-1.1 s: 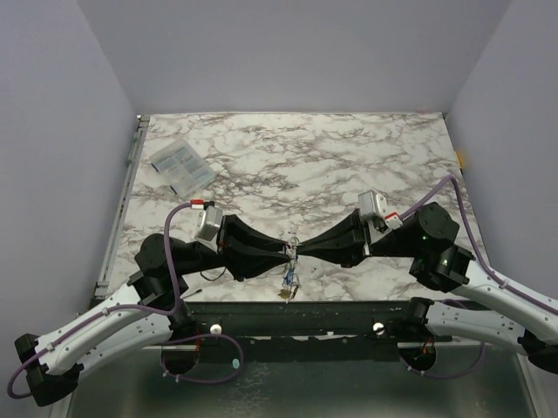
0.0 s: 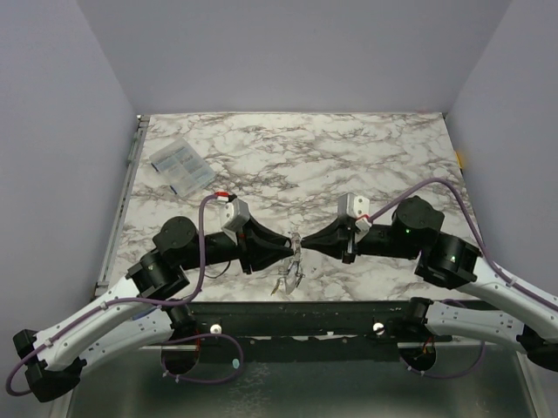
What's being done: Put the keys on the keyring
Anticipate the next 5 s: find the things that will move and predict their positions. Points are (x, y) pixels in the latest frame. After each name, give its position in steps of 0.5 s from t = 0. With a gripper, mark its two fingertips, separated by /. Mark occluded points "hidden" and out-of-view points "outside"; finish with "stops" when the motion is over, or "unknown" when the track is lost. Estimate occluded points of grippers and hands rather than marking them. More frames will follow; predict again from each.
large metal keyring with tagged keys: (294, 260) (296, 251) (296, 244) (292, 213) (281, 208) (273, 205) (256, 169) (275, 198) (275, 211) (280, 214) (279, 214)
robot's left gripper: (292, 242)/(294, 250) (290, 242)/(292, 250) (288, 230)/(291, 237) (281, 201)/(287, 205) (279, 184)/(285, 186) (270, 185)/(277, 188) (251, 147)/(258, 149) (260, 211)/(266, 213) (261, 234)/(266, 235) (280, 241)/(291, 242) (217, 199)/(247, 202)
robot's right gripper: (302, 240)/(302, 239) (303, 235)/(303, 235) (300, 242)/(306, 221) (322, 236)/(338, 211) (333, 230)/(352, 209) (333, 229)/(353, 208) (331, 228)/(352, 208) (343, 223)/(366, 205) (337, 224)/(360, 207) (338, 222)/(362, 207) (297, 220)/(323, 208)

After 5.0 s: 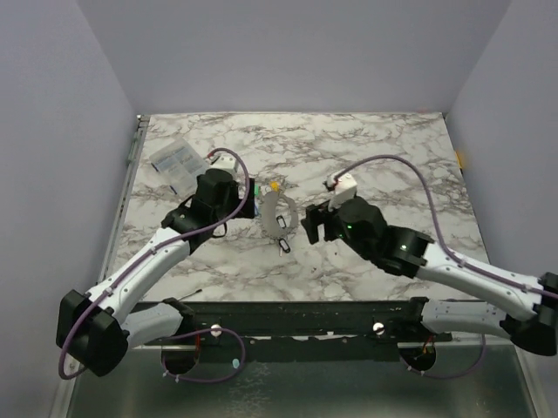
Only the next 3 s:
large metal keyring with tagged keys: (279, 214) (278, 214) (278, 212) (295, 205) (304, 202) stops
robot's left gripper: (224, 199)/(254, 202) (199, 206)/(230, 208) (199, 205)/(230, 207) (199, 205)/(231, 207) (199, 204)/(230, 206) (195, 203)/(226, 204) (184, 202)/(216, 202)
robot's right gripper: (303, 219)/(329, 207) (283, 207)/(302, 201) (293, 214)/(309, 208) (311, 200)/(332, 192) (304, 166)/(332, 161) (250, 207)/(267, 200) (253, 204)/(266, 193)

